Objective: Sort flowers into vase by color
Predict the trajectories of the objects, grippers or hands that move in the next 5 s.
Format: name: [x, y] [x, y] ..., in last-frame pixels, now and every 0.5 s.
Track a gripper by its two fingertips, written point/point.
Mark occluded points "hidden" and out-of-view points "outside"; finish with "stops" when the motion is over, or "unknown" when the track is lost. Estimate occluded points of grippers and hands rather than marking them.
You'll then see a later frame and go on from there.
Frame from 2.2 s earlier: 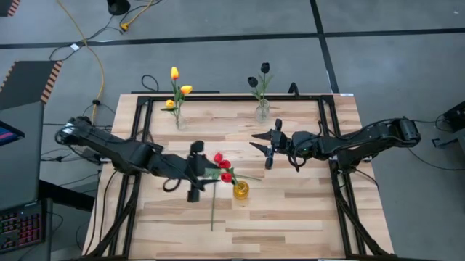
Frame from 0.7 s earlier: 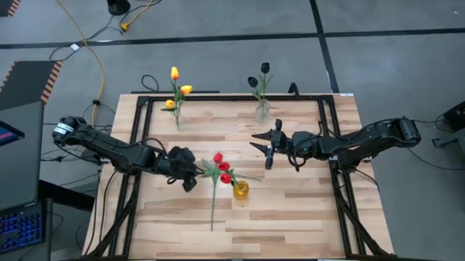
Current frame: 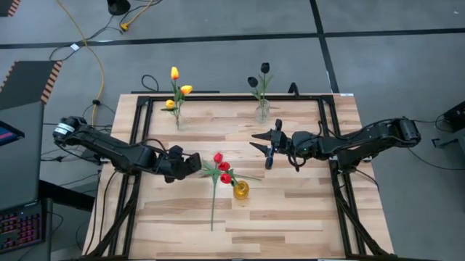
black tulip: [217, 173] [217, 173] [217, 173] [217, 172] [218, 172] [217, 173] [215, 174] [221, 162] [229, 149] [235, 134] [237, 119]
yellow glass vase: [240, 190] [240, 190] [240, 190] [240, 190] [240, 190] [240, 191] [232, 203] stops
red tulip: [230, 173] [230, 173] [230, 173] [230, 173] [230, 173] [228, 175] [219, 188] stops
red tulip: [230, 181] [230, 181] [230, 181] [230, 181] [230, 181] [229, 183] [218, 197] stops
robot's left gripper: [196, 170]/[201, 168] [200, 174]/[206, 171] [196, 174]/[201, 170] [201, 172]/[206, 168] [203, 170]/[207, 167] [205, 167]/[205, 167] [206, 162]/[206, 162] [213, 151]/[213, 151] [224, 136]/[224, 136] [231, 120]/[231, 120] [235, 112]/[235, 112]

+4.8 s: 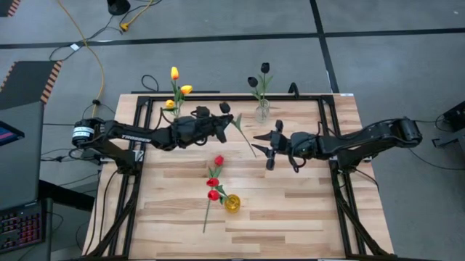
black tulip: [236, 125] [239, 110] [245, 96] [255, 90] [256, 91] [256, 92] [256, 92] [256, 92] [257, 92] [260, 94] [262, 96]
robot's left gripper: [233, 116]/[233, 116] [239, 105]/[239, 105] [244, 89]/[245, 89] [259, 86]/[259, 86] [258, 86]/[258, 86] [257, 83]/[257, 84] [256, 84]/[258, 86] [252, 79]/[257, 86] [254, 77]/[259, 83] [265, 82]/[270, 88] [262, 82]/[268, 89]
robot's right gripper: [252, 145]/[253, 138] [264, 132]/[266, 125] [268, 130]/[270, 123] [268, 131]/[270, 123] [268, 131]/[270, 123] [268, 131]/[270, 123] [267, 131]/[269, 124] [267, 131]/[270, 124] [268, 123]/[271, 116] stops

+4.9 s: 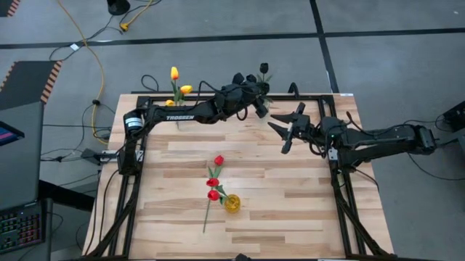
red tulip: [219, 188] [219, 188] [219, 188] [219, 188] [219, 188] [219, 188] [219, 188] [219, 188] [222, 188] [228, 189] [229, 184]
robot's left gripper: [264, 83]/[269, 90] [262, 79]/[269, 90] [263, 79]/[269, 92] [245, 80]/[250, 94] [215, 112]/[219, 126] [212, 140]/[214, 151] [193, 156]/[196, 165] [199, 172]/[203, 178] [207, 177]/[211, 183] [213, 187]/[217, 194] [210, 184]/[216, 190]

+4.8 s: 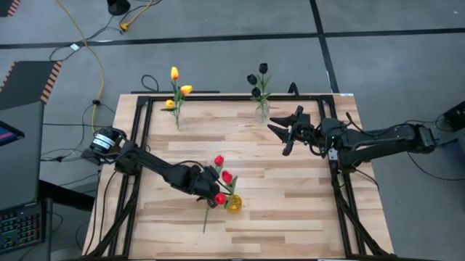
red tulip: [214, 183] [214, 183] [214, 183] [214, 183] [216, 186] [212, 164] [209, 155] [205, 166] [204, 178] [208, 196] [214, 221]
robot's left gripper: [212, 184]/[217, 191] [209, 185]/[215, 191] [211, 186]/[217, 191] [212, 187]/[214, 189] [213, 188]/[214, 188] [210, 175]/[210, 175] [200, 155]/[200, 156] [196, 170]/[197, 171] [205, 188]/[205, 189] [203, 201]/[203, 202] [210, 230]/[210, 231]

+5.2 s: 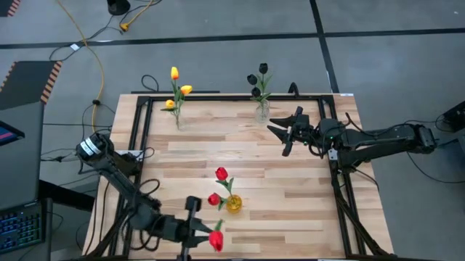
red tulip: [217, 235] [233, 228] [236, 237] [244, 229] [250, 222] [252, 216] [254, 208] [255, 199] [253, 196] [251, 193] [249, 191]
red tulip: [218, 201] [226, 192] [226, 191] stops
robot's left gripper: [217, 236]/[217, 237] [232, 227]/[232, 228] [235, 225]/[235, 226] [242, 220]/[242, 221] [245, 215]/[245, 215] [245, 213]/[245, 214] [247, 206]/[248, 206] [247, 200]/[247, 201] [246, 200]/[247, 201] [246, 196]/[247, 203] [236, 205]/[237, 213]

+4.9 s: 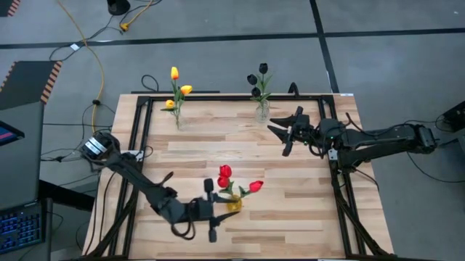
robot's left gripper: [239, 202]/[240, 211] [213, 184]/[214, 194] [181, 126]/[183, 131] [190, 129]/[190, 129] [182, 133]/[182, 133] [178, 135]/[178, 135] [179, 138]/[179, 138] [181, 145]/[181, 145] [182, 144]/[182, 144] [185, 146]/[185, 146] [185, 146]/[185, 146]
robot's right gripper: [268, 126]/[270, 120] [279, 121]/[282, 115] [302, 115]/[303, 113] [293, 128]/[293, 128] [294, 134]/[294, 134] [292, 137]/[292, 137] [292, 135]/[292, 134] stops

